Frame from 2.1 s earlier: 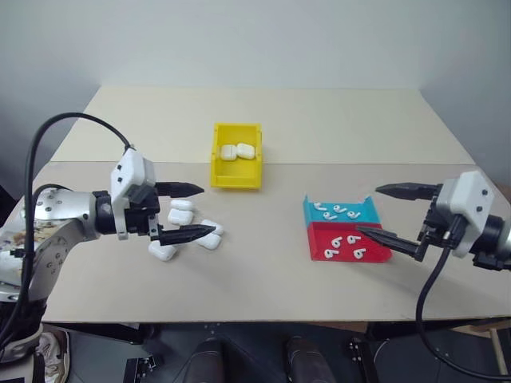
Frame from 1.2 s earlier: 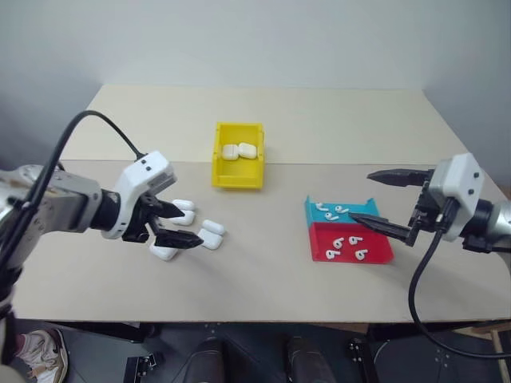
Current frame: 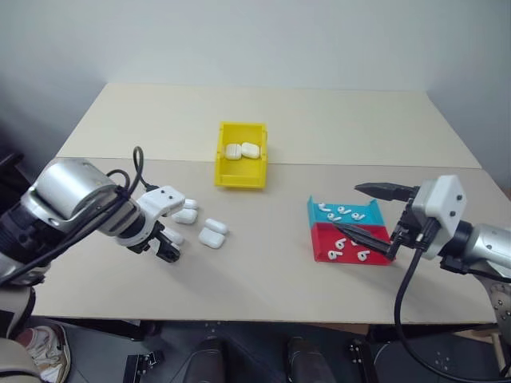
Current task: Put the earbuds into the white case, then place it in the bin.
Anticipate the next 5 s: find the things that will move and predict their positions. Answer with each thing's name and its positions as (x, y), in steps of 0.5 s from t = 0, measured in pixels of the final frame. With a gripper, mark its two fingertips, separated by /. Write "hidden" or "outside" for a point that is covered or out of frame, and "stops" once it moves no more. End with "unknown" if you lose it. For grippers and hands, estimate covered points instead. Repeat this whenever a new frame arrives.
white earbud case: (168, 243) (172, 242) (179, 239) (180, 239) (180, 239) (180, 239) (180, 239) (182, 239) (184, 239) (199, 223) (224, 198)
left gripper: (157, 237)/(178, 258) (154, 241)/(172, 258) (149, 240)/(165, 252) (141, 234)/(157, 248) (158, 225)/(178, 241) (167, 230)/(187, 247) (169, 238)/(191, 252) (171, 237)/(196, 246) (173, 239)/(198, 244) (193, 221)/(213, 233) (225, 191)/(237, 216)
right gripper: (354, 187)/(331, 223) (352, 190)/(330, 227) (349, 191)/(329, 228) (346, 190)/(325, 227) (341, 189)/(321, 225) (339, 190)/(319, 226) (336, 190)/(317, 226) (336, 190)/(316, 226) (336, 190)/(315, 226) (341, 190)/(325, 227) (351, 191)/(340, 229)

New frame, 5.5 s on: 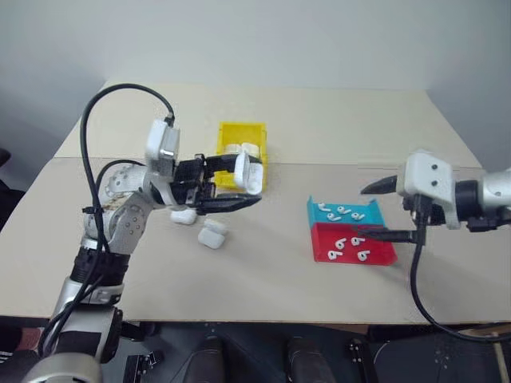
white earbud case: (248, 173) (264, 196) (266, 210) (249, 241) (237, 260) (236, 260) (235, 259) (235, 259) (235, 259) (252, 220) (274, 184)
left gripper: (257, 161)/(262, 198) (277, 184)/(277, 220) (277, 199)/(279, 233) (255, 229)/(256, 259) (242, 248)/(237, 277) (239, 246)/(233, 277) (235, 243)/(228, 278) (234, 243)/(228, 279) (235, 245)/(229, 277) (252, 211)/(254, 240) (274, 177)/(284, 210)
right gripper: (360, 192)/(356, 231) (367, 227)/(368, 253) (360, 238)/(364, 263) (352, 235)/(355, 260) (349, 240)/(350, 265) (346, 240)/(346, 265) (344, 239)/(343, 264) (342, 241)/(342, 267) (340, 243)/(340, 269) (347, 233)/(345, 258) (358, 227)/(358, 251)

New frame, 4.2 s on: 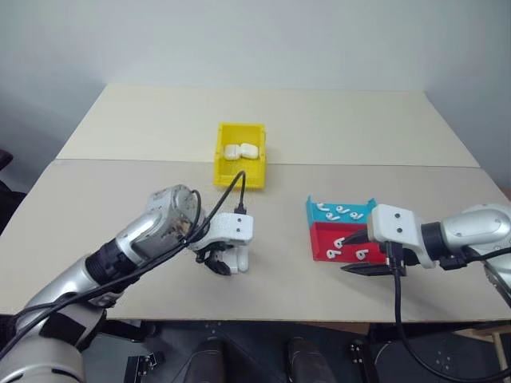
white earbud case: (235, 259) (263, 195) (279, 186) (286, 198) (285, 199) (284, 198) (283, 197) (282, 199) stops
left gripper: (235, 247)/(230, 274) (263, 187)/(269, 217) (279, 179)/(290, 214) (286, 189)/(296, 229) (286, 190)/(295, 230) (285, 189)/(294, 229) (284, 189)/(293, 228) (283, 191)/(292, 230) stops
right gripper: (340, 243)/(340, 268) (351, 227)/(349, 251) (364, 230)/(365, 254) (362, 240)/(366, 262) (360, 242)/(363, 260) (359, 242)/(361, 259) (358, 243)/(361, 259) (358, 237)/(368, 256) (357, 235)/(371, 254) (356, 241)/(369, 256) (353, 245)/(365, 257)

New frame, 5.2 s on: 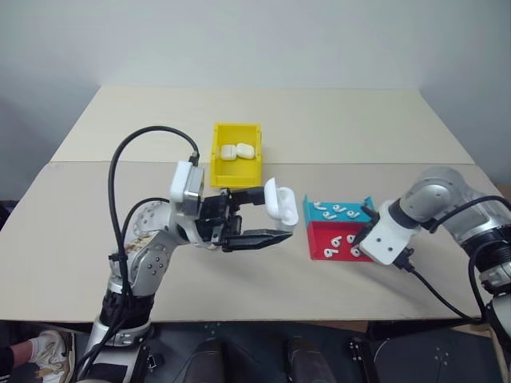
white earbud case: (281, 203) (281, 203) (281, 203) (279, 191) (276, 180) (284, 179) (289, 180) (287, 179) (284, 177) (278, 177) (271, 180)
white earbud: (356, 251) (355, 253) (354, 254) (346, 205) (337, 156) (318, 151) (299, 161) (296, 164) (291, 166) (283, 168) (274, 170)
left gripper: (283, 194)/(292, 234) (283, 194)/(292, 234) (283, 194)/(291, 233) (280, 183)/(288, 222) (277, 172)/(284, 211) (285, 172)/(292, 210) (290, 173)/(297, 211) (288, 172)/(297, 210) (285, 170)/(294, 208) (279, 170)/(289, 208) (271, 173)/(283, 209)
right gripper: (351, 246)/(363, 257) (350, 250)/(359, 258) (350, 251)/(357, 258) (342, 201)/(344, 209) (335, 152)/(331, 160) (315, 144)/(310, 154) (297, 152)/(291, 165) (311, 163)/(309, 180) (327, 175)/(329, 195) (335, 191)/(340, 207) (332, 205)/(339, 215)

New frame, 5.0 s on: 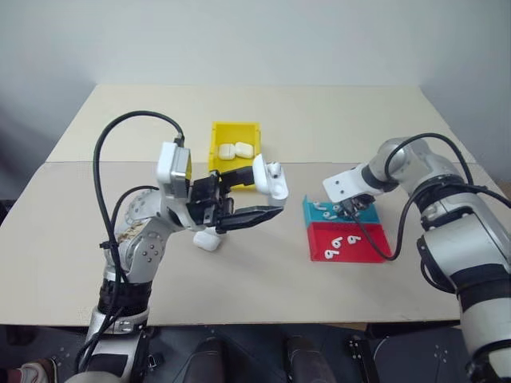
white earbud case: (271, 180) (267, 180) (266, 180) (271, 163) (284, 159) (283, 160) (280, 161) (289, 164) (302, 168) (298, 159) (284, 132)
white earbud: (274, 170) (270, 169) (270, 169) (276, 154) (291, 150) (288, 151) (286, 153) (294, 156) (307, 161) (308, 163) hidden
white earbud: (342, 210) (338, 209) (337, 204) (350, 144) (306, 136) (289, 155) (287, 168) (296, 170) (309, 174) (310, 176) hidden
left gripper: (271, 173)/(283, 209) (267, 173)/(280, 208) (267, 173)/(280, 208) (272, 159)/(283, 192) (285, 156)/(295, 188) (284, 156)/(294, 188) (282, 160)/(290, 191) (290, 161)/(299, 193) (304, 164)/(310, 196) (298, 153)/(307, 185) (281, 124)/(295, 154)
right gripper: (332, 205)/(339, 215) (333, 205)/(338, 213) (333, 202)/(335, 209) (347, 137)/(345, 146) (306, 124)/(303, 133) (290, 147)/(285, 157) (287, 155)/(280, 181) (303, 142)/(298, 161) (293, 130)/(293, 135) (281, 135)/(281, 140) (330, 107)/(329, 112)

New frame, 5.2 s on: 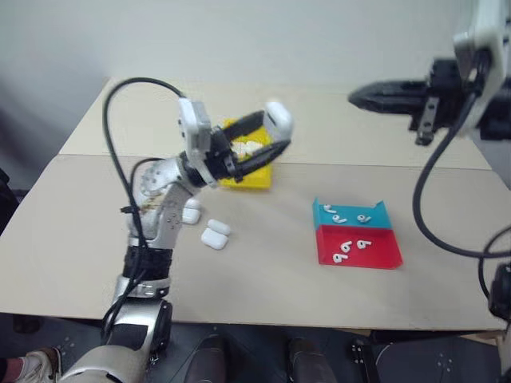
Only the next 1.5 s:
white earbud case: (278, 121) (248, 119) (241, 135) (236, 157)
left gripper: (274, 113)/(291, 141) (241, 116)/(260, 134) (232, 128)/(252, 145) (224, 136)/(246, 161)
right gripper: (349, 96)/(349, 101) (349, 149)/(348, 153) (338, 171)/(337, 174) (333, 171)/(333, 175)

